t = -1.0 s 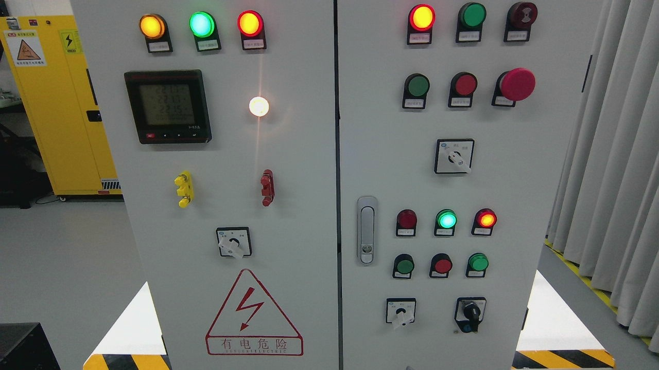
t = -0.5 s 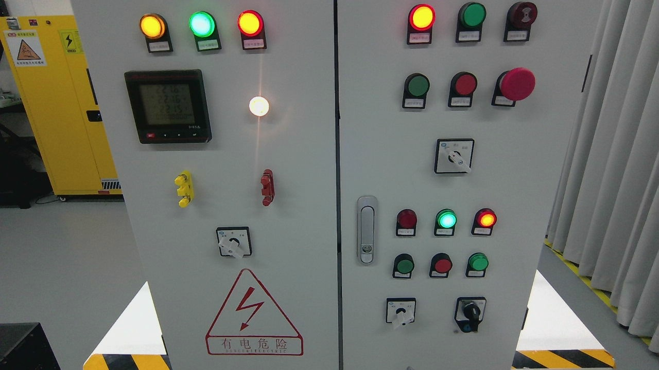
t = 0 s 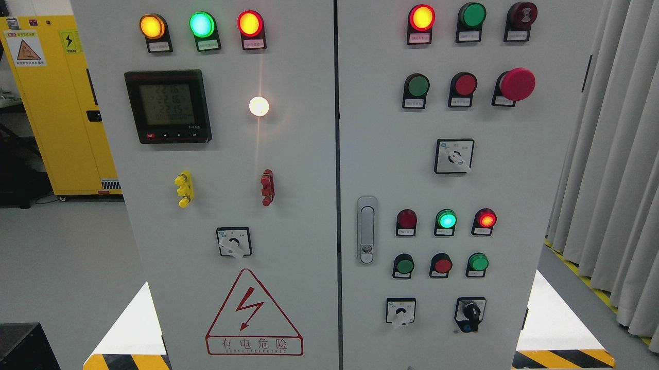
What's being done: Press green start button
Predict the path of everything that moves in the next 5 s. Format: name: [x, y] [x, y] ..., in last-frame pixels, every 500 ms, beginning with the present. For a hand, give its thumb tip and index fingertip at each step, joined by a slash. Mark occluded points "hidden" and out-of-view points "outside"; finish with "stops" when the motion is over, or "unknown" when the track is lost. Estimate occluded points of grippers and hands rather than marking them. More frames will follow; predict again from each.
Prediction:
silver robot hand: outside [406, 369]/[407, 359] [407, 369]/[408, 325] [415, 346]/[414, 291] [417, 324]/[414, 273] [414, 318]/[409, 268] [410, 318]/[404, 268] [411, 317]/[404, 268] [413, 315]/[406, 268] stops

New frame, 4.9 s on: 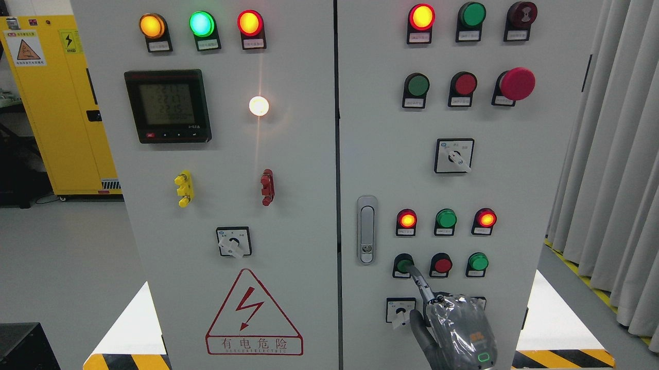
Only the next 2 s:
silver robot hand: [414, 311]/[408, 266] [412, 311]/[408, 265] [397, 326]/[403, 271] [399, 338]/[417, 277] [400, 349]/[423, 283]

